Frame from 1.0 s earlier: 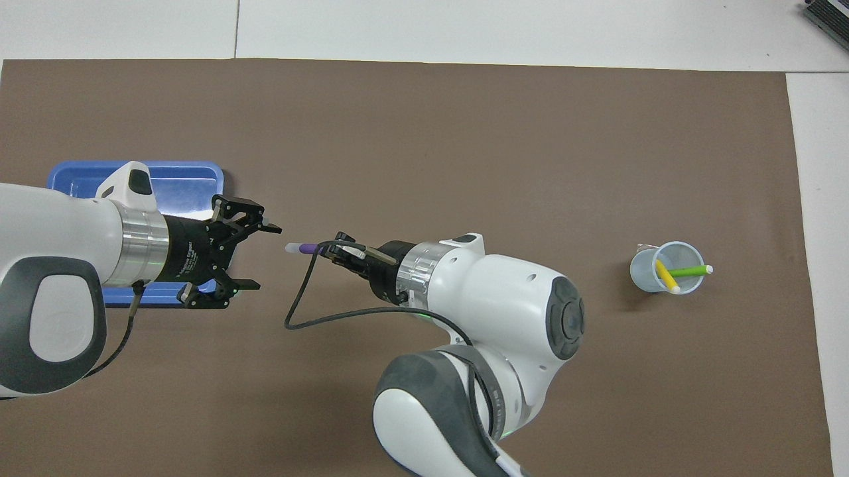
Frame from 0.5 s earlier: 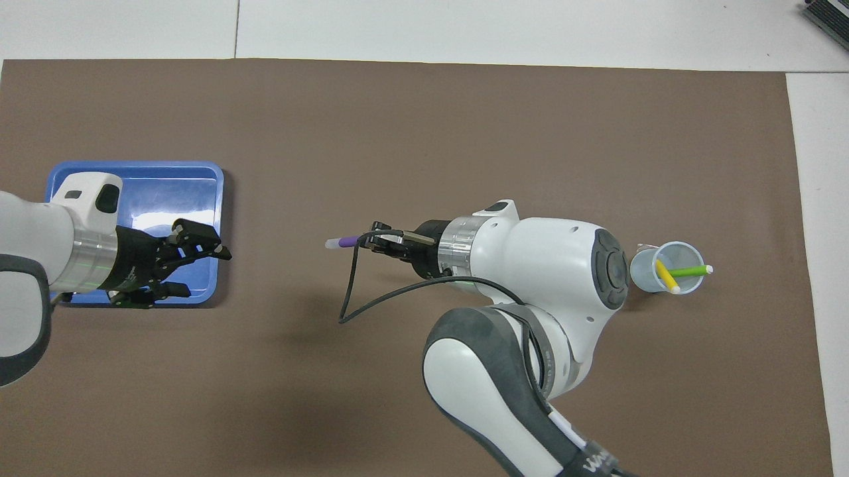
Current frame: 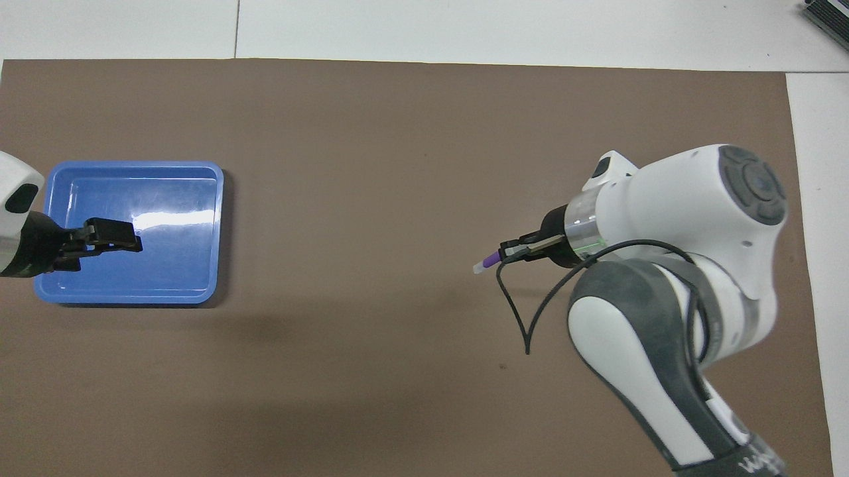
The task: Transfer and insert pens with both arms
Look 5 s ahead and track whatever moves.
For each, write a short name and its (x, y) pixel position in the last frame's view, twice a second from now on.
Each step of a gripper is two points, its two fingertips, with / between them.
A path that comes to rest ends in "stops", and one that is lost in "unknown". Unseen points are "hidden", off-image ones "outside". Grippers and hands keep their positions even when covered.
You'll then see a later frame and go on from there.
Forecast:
purple pen: (496, 258) (622, 268) (688, 265) (684, 263) (674, 267) stops
robot's left gripper: (136, 244)/(78, 263) (120, 235)/(61, 255) (114, 228)/(53, 247) (76, 209)/(7, 228) (96, 206)/(22, 216) (91, 206)/(15, 212) (88, 205)/(12, 211) (86, 207)/(10, 213) (80, 204)/(3, 210) stops
robot's right gripper: (510, 253)/(501, 255) (647, 265)/(639, 272) (712, 254)/(706, 263) (691, 256)/(684, 264) (693, 261)/(678, 278) (715, 250)/(677, 288) (710, 245)/(655, 270) (712, 234)/(655, 252) (717, 219)/(658, 238) (727, 229)/(666, 240) (744, 228)/(681, 236)

